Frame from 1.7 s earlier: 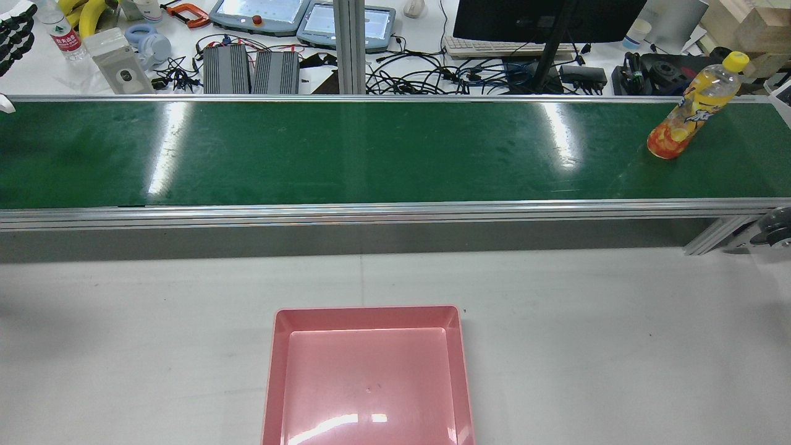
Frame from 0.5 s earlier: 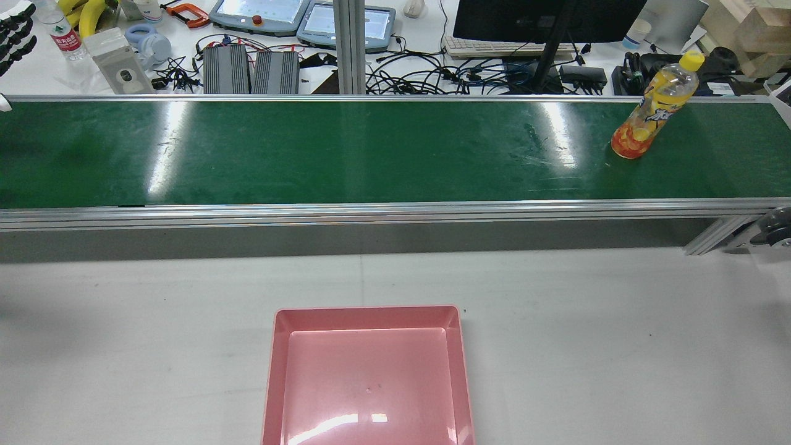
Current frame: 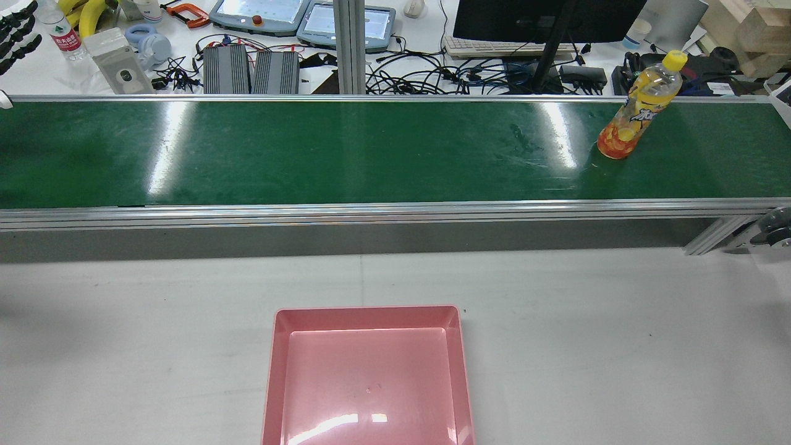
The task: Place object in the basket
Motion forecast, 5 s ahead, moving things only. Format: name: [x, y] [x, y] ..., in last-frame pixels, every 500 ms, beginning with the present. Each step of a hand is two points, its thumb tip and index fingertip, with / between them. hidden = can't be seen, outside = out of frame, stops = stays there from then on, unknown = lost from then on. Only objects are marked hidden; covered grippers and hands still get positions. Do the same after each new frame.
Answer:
orange drink bottle with yellow cap: [641, 108] [624, 107] [606, 107] [588, 106] [571, 106] [553, 106] [537, 106] [519, 106] [502, 105] [484, 105] [466, 105]

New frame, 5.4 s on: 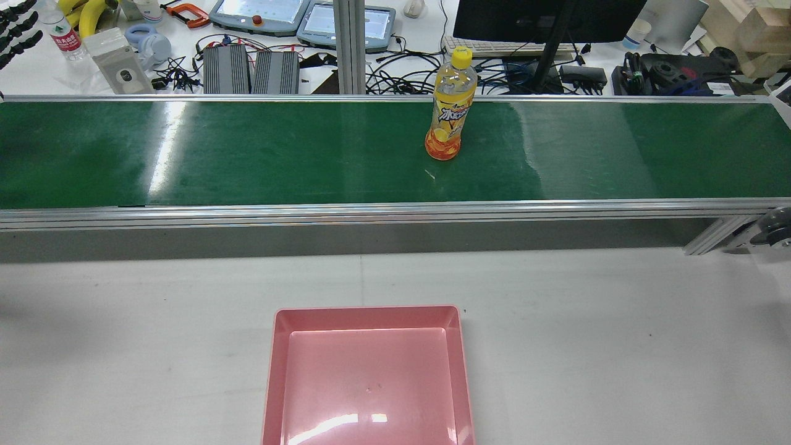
orange drink bottle with yellow cap: [451, 105] [433, 105] [414, 105] [395, 105] [377, 105] [357, 105] [338, 105] [319, 105] [299, 105] [279, 105] [265, 105]
left robot hand: [1, 99]/[36, 1] [0, 98]/[34, 1] [0, 97]/[33, 0] [1, 97]/[37, 0] [11, 101]/[46, 3] [26, 107]/[59, 7] [94, 115]/[132, 19] [165, 126]/[205, 37] [205, 137]/[250, 47] [233, 147]/[283, 52] [252, 146]/[299, 69]

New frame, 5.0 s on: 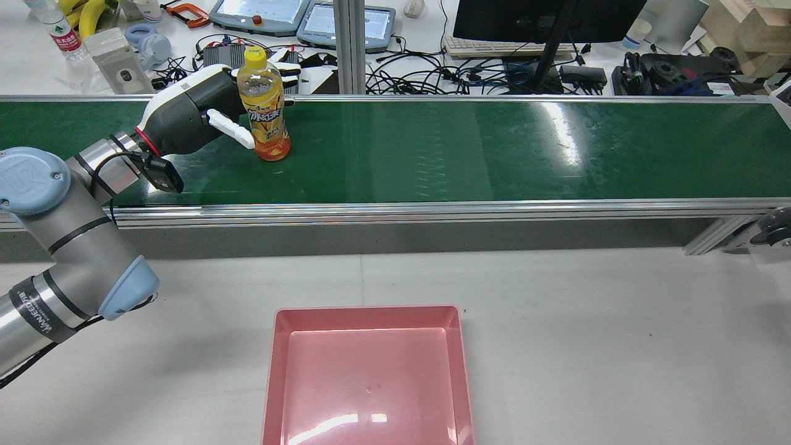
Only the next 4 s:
orange drink bottle with yellow cap: [265, 105] [223, 94] [278, 115] [334, 145] [390, 194] [416, 247] [379, 292] [365, 327] [404, 382]
left robot hand: [252, 146]/[299, 69] [232, 112]/[246, 102] [287, 136]/[301, 127] [341, 170]/[356, 161] [396, 222]/[413, 214] [419, 279]/[436, 273] [375, 336]/[404, 309] [330, 375]/[393, 287] [304, 403]/[408, 264]

